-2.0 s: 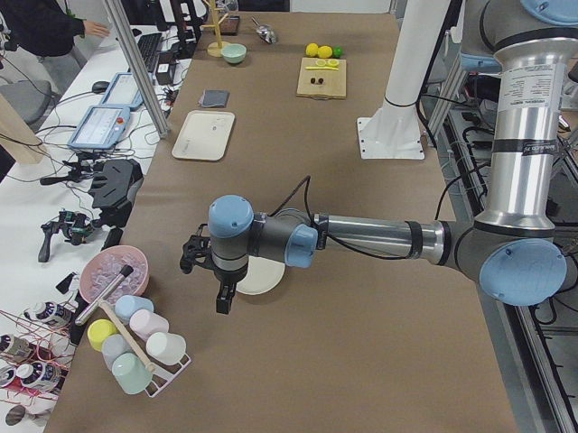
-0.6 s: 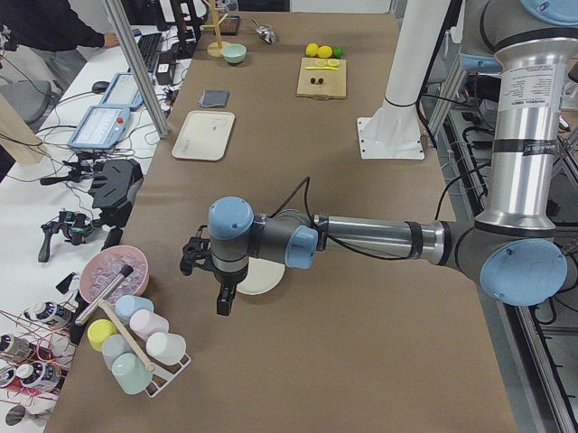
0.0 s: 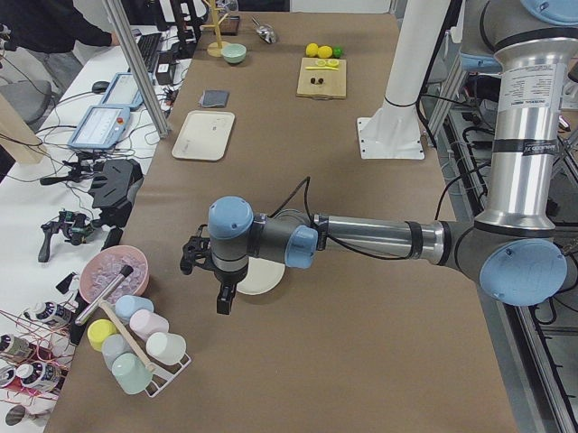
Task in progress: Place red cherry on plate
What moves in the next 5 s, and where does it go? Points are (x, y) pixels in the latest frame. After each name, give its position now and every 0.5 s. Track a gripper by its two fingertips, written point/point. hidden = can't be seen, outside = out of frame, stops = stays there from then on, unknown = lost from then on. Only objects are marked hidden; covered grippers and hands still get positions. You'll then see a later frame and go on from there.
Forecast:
round cream plate: (256, 272) (256, 272) (256, 272) (256, 269) (256, 266) (256, 263) (257, 260) (258, 256) (250, 236) (238, 196) (251, 172)
robot's left gripper: (226, 309)/(236, 278) (221, 296)/(232, 266) (228, 302)/(240, 273) (241, 301)/(250, 274) (246, 306)/(256, 280) (250, 305)/(258, 283) (252, 301)/(257, 288) (249, 289)/(250, 287) (237, 268)/(237, 267) (224, 217)/(224, 215) (246, 163)/(246, 161)

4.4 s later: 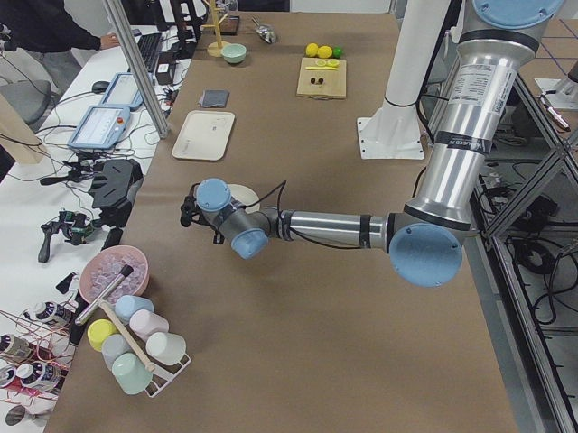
round cream plate: (235, 203) (248, 179) (260, 155) (273, 130) (279, 131) (284, 133) stops
robot's left gripper: (225, 235)/(225, 233) (238, 174)/(238, 172) (264, 150)/(264, 149) (280, 144)/(280, 143) (286, 146)/(286, 145) (287, 150)/(287, 148) (282, 154)/(282, 139) (264, 162)/(266, 143) (255, 166)/(258, 147) stops
robot's right gripper: outside outside (281, 9)/(282, 3) (279, 19)/(282, 13) (279, 31)/(282, 26) (281, 41)/(285, 35) (288, 53)/(291, 46) (298, 71)/(302, 64) (305, 83)/(309, 74) (309, 87)/(312, 78) (311, 88)/(314, 81)

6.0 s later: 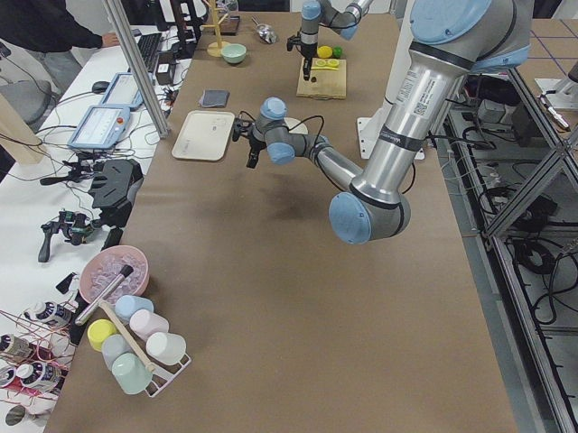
pair of dark red cherries: (310, 78) (301, 90) (293, 102) (289, 113) (291, 123) (292, 133) stops
robot's left gripper: (247, 168)/(251, 150) (233, 184)/(238, 166) (214, 213)/(222, 195) (198, 243)/(208, 222) (195, 259)/(206, 237) (201, 270)/(211, 247) (196, 288)/(211, 263) (200, 279)/(214, 252) (213, 282)/(225, 254) (226, 295)/(237, 265) (234, 302)/(243, 272)
robot's right gripper: (304, 83)/(305, 81) (294, 87)/(295, 85) (284, 100)/(285, 98) (281, 122)/(281, 119) (285, 133)/(285, 131) (282, 131)/(284, 123) (273, 92)/(277, 82) (274, 53)/(276, 42) (284, 22)/(284, 13) (295, 9)/(295, 2) (295, 2)/outside

